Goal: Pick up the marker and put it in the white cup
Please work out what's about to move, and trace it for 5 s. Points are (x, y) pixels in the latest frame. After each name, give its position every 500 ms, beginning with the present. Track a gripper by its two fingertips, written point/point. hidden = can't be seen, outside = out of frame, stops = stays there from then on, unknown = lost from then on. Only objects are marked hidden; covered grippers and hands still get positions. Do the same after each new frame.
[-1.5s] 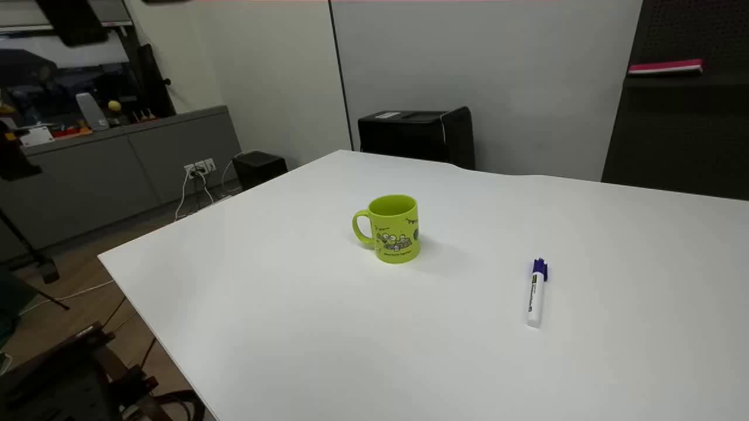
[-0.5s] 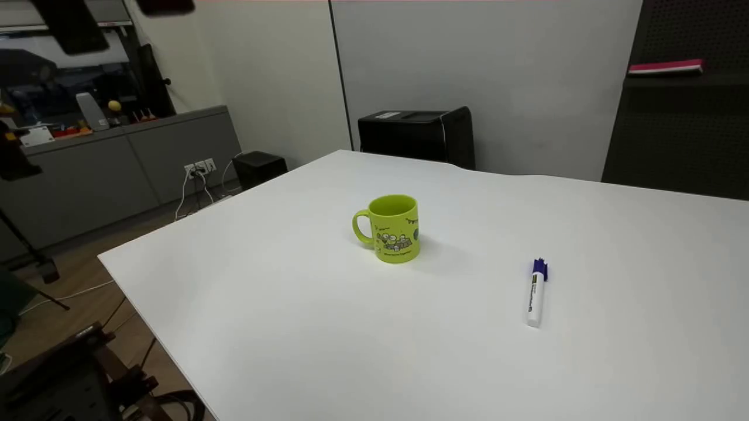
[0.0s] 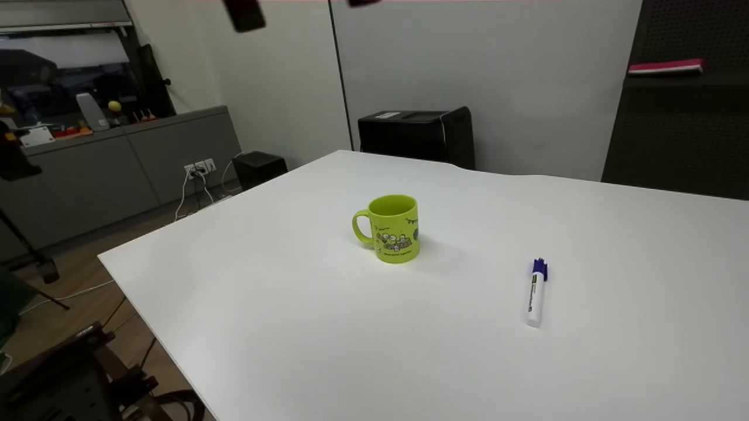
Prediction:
gripper: outside/(255, 26) (532, 28)/(419, 45) (637, 93)/(514, 98) (683, 137)/(558, 134) (684, 133)/(559, 131) (643, 170)/(533, 163) (622, 214)/(525, 205) (624, 261)/(533, 245) (616, 265)/(534, 250) (592, 269)/(518, 253) (589, 292)/(517, 273)

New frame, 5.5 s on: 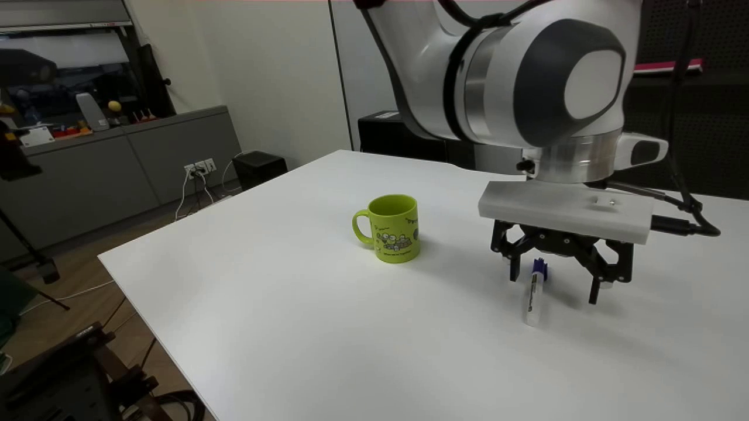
white marker with blue cap: (536, 291) (536, 291) (551, 293) (567, 295) (583, 297) (612, 253) (608, 188) (560, 156) (504, 152) (471, 154) (439, 163)
gripper: (589, 299)/(518, 279) (593, 300)/(521, 280) (578, 301)/(517, 284) (564, 297)/(539, 290) (594, 297)/(580, 292) (625, 258)/(610, 254) (620, 187)/(604, 185) (566, 153)/(554, 153) (509, 151)/(499, 151) (476, 152)/(467, 153) (442, 161)/(434, 161)

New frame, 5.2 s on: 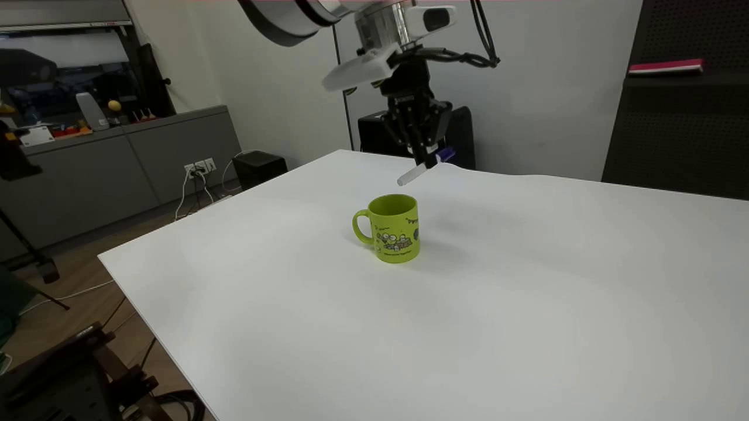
white marker with blue cap: (426, 167) (423, 169) (423, 171) (421, 179) (415, 191) (412, 195) (411, 198) (405, 205) (404, 211) stops
gripper: (431, 165)/(424, 165) (425, 169)/(419, 168) (425, 167)/(419, 167) (424, 176)/(419, 176) (415, 191)/(410, 191) (414, 194)/(409, 194) (413, 199)/(409, 198) (409, 200)/(403, 199) (420, 199)/(402, 198) (427, 194)/(398, 190) (430, 168)/(395, 166)

